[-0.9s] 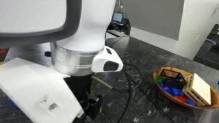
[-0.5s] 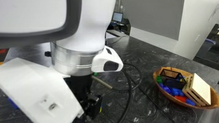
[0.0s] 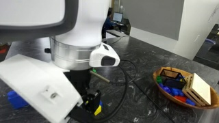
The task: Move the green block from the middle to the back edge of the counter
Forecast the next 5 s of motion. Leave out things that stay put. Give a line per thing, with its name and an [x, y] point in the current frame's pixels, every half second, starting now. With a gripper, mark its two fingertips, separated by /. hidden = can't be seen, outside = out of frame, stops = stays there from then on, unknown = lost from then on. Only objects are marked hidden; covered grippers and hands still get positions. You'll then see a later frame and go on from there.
gripper: [86, 114]/[64, 99] [99, 87]/[79, 83] [104, 75]/[86, 74] [104, 74]/[86, 73] [98, 59]/[84, 62] [96, 57]/[84, 61] [96, 57]/[84, 61] [92, 63]/[81, 67] [93, 66]/[83, 70] [96, 67]/[85, 71] [97, 68]/[86, 71]

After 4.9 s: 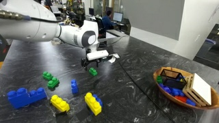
small green block: [93, 72] [93, 72] [93, 71] [95, 67] [95, 65] [84, 74] [65, 94] hidden hidden hidden hidden
gripper: [96, 67]/[86, 71] [96, 69]/[87, 72] [93, 70]/[89, 71] [94, 65]/[91, 66] [100, 62]/[95, 63] [90, 72]/[85, 71] [73, 93]/[69, 89] [51, 117]/[51, 110] outside outside outside/[63, 112]

